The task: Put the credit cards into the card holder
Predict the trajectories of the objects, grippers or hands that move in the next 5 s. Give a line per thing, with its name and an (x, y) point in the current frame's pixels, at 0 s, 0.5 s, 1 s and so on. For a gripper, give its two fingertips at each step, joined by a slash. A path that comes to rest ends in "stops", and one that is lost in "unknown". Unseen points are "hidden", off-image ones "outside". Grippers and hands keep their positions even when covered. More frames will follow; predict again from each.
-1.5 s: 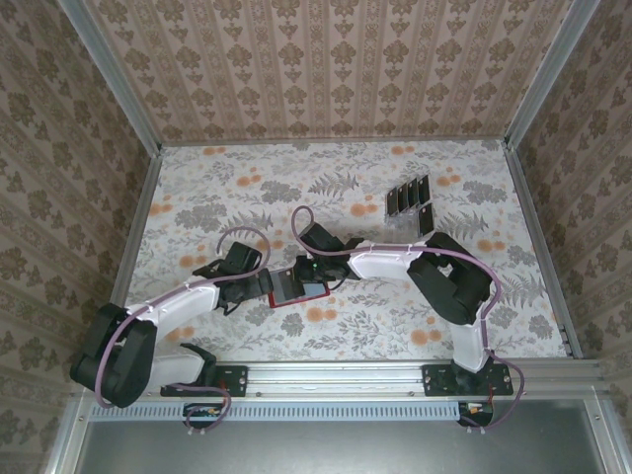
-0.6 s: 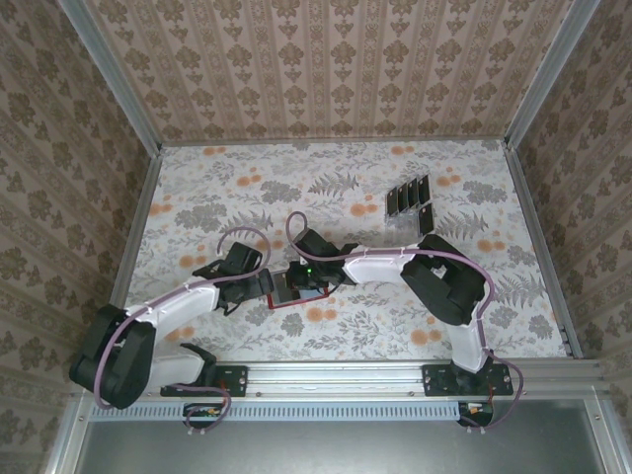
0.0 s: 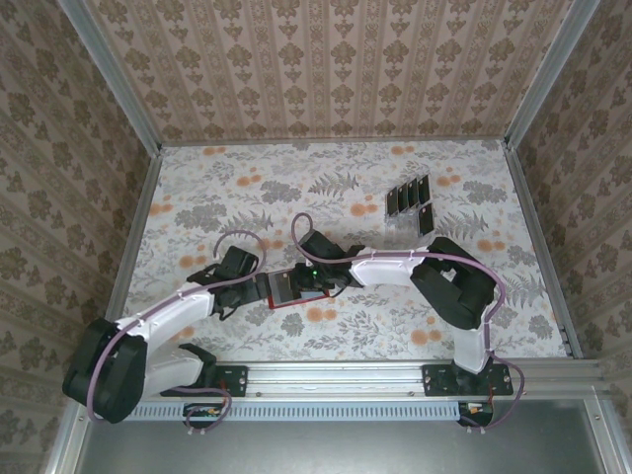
robot's left gripper: (227, 296)/(260, 287) (227, 297)/(260, 288) (227, 298)/(260, 289) (227, 298)/(260, 289) (225, 296)/(258, 286) (222, 289)/(254, 276) (223, 290)/(255, 278) (235, 289)/(268, 280) (239, 289)/(273, 281) (242, 288)/(275, 282) (247, 286)/(280, 282)
robot's right gripper: (293, 284)/(300, 284) (294, 285)/(299, 285) (293, 286)/(295, 286) (287, 288)/(289, 288) (283, 287)/(287, 288) (280, 287)/(286, 287) (280, 282)/(291, 282) (298, 270)/(311, 267) (296, 271)/(308, 268) (290, 276)/(302, 274) (286, 273)/(299, 274)

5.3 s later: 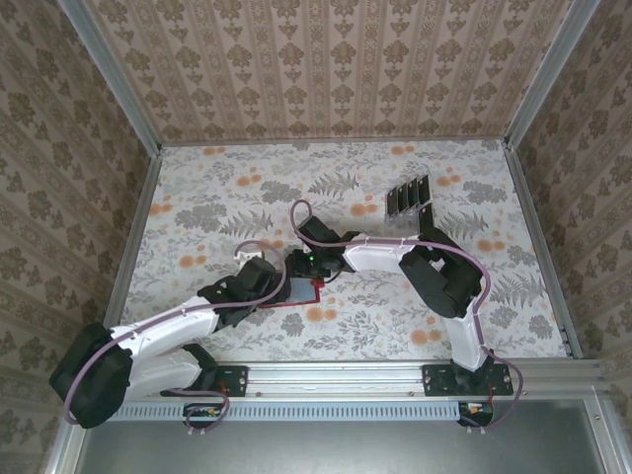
robot's left gripper: (248, 284)/(282, 281) (244, 286)/(279, 283) (254, 292)/(287, 291) (257, 288)/(291, 288) (255, 291)/(289, 291) (254, 291)/(288, 292) (254, 291)/(288, 292) (249, 284)/(283, 282) (228, 275)/(262, 268) (221, 275)/(254, 265) (225, 278)/(258, 269)
robot's right gripper: (288, 273)/(300, 274) (288, 271)/(300, 273) (288, 271)/(300, 273) (287, 271)/(299, 273) (293, 270)/(305, 272) (300, 269)/(312, 272) (297, 270)/(308, 273) (293, 272)/(303, 275) (268, 271)/(279, 273) (256, 284)/(268, 286) (267, 295)/(280, 295)

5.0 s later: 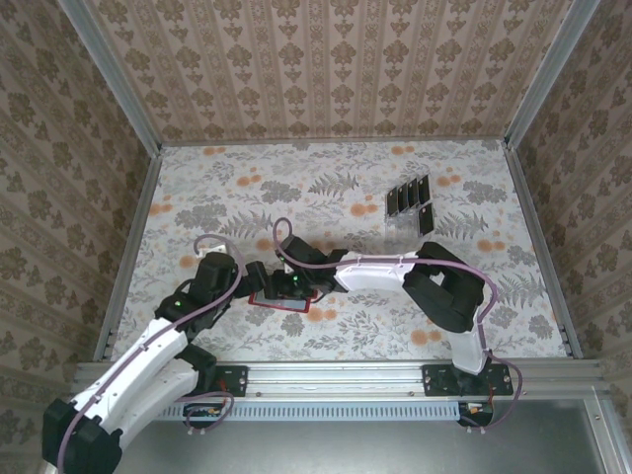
red card holder with clear sleeves: (281, 290) (284, 288) (291, 286) (297, 284) stops
robot's left gripper: (225, 278)/(258, 269) (226, 280)/(259, 271) (228, 281)/(261, 272) (235, 291)/(267, 283) (244, 292)/(275, 283) (246, 286)/(277, 278) stops
robot's right gripper: (267, 294)/(280, 294) (284, 297)/(297, 296) (298, 281)/(311, 280) (365, 219)/(379, 221) (385, 202)/(398, 204) (392, 195)/(403, 196) (392, 199)/(400, 199) (393, 200)/(398, 200) (389, 197)/(398, 197) stops

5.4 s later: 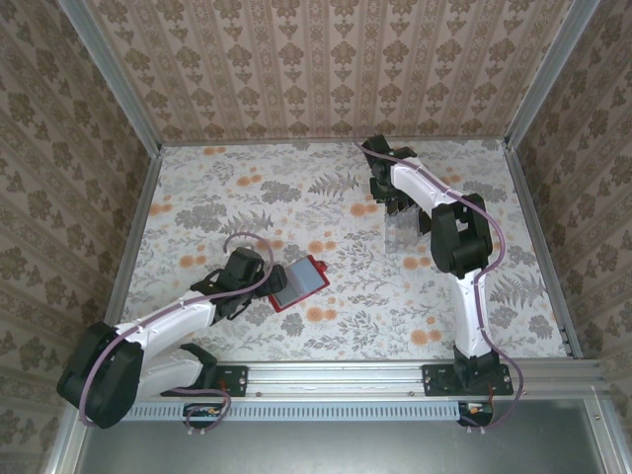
black credit card: (392, 201) (392, 201) (391, 200) (387, 197) (383, 194) (380, 189) (380, 181) (378, 195) (375, 236) (368, 257) (346, 268)
robot's left gripper: (247, 283)/(278, 275) (247, 282)/(277, 273) (246, 282)/(277, 272) (246, 282)/(277, 272) (246, 282)/(277, 272) (247, 282)/(277, 273) (243, 277)/(274, 268) (258, 286)/(289, 279) (263, 288)/(295, 281) (266, 280)/(297, 272) (264, 253)/(295, 246)
robot's right gripper: (387, 197)/(398, 196) (389, 197)/(400, 196) (389, 199)/(399, 198) (387, 201)/(395, 199) (388, 201)/(394, 201) (390, 199)/(391, 199) (389, 185)/(390, 186) (379, 199)/(379, 199) (376, 237)/(377, 237) (374, 264)/(374, 264) (349, 268)/(350, 268)

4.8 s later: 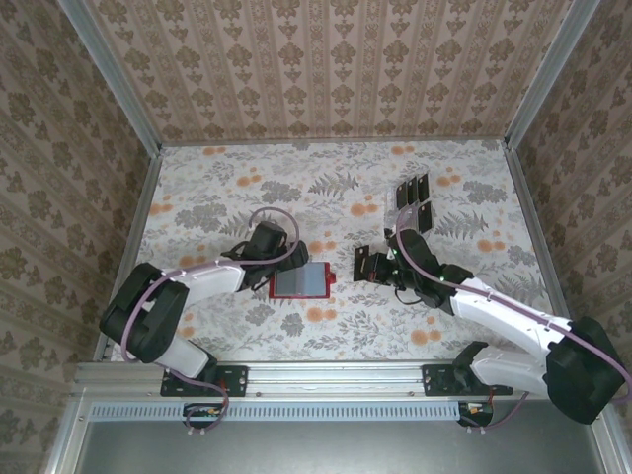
black credit card: (361, 264) (323, 275) (311, 278) (309, 274) (308, 270) (307, 269) (307, 270) (308, 270) (306, 270) (301, 271) (300, 276)
robot's left gripper: (270, 259)/(301, 252) (251, 269)/(283, 263) (248, 285)/(280, 280) (246, 286)/(279, 283) (243, 288)/(276, 283) stops
robot's right gripper: (364, 265)/(365, 265) (327, 276)/(328, 277) (314, 281)/(315, 281) (313, 273)/(313, 273) (310, 271)/(311, 271) (310, 271)/(311, 271) (309, 272)/(309, 272) (312, 273)/(312, 273) (309, 272)/(310, 272) (305, 273)/(305, 274) (304, 278)/(304, 278)

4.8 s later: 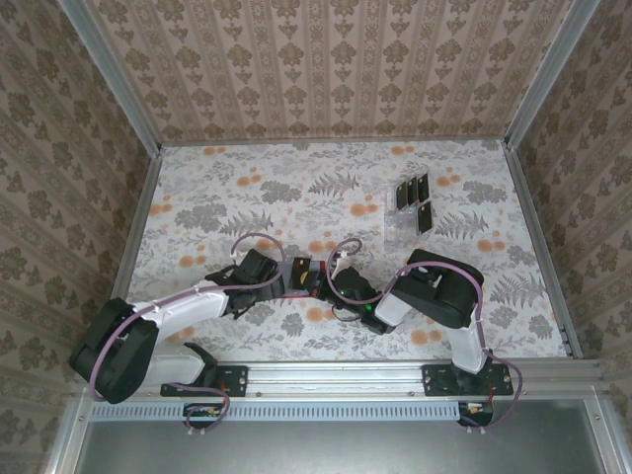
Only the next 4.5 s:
black credit card: (300, 274) (300, 278) (300, 278) (294, 278) (293, 278) (294, 278) (290, 278) (286, 278) (283, 277) (281, 277)
robot's right gripper: (303, 276)/(304, 276) (303, 281)/(303, 282) (301, 281)/(302, 281) (295, 278)/(299, 280) (293, 274)/(304, 278) (303, 277)/(310, 279) (303, 276)/(305, 277) (294, 276)/(296, 277) (289, 276)/(291, 277) (284, 267)/(294, 269)

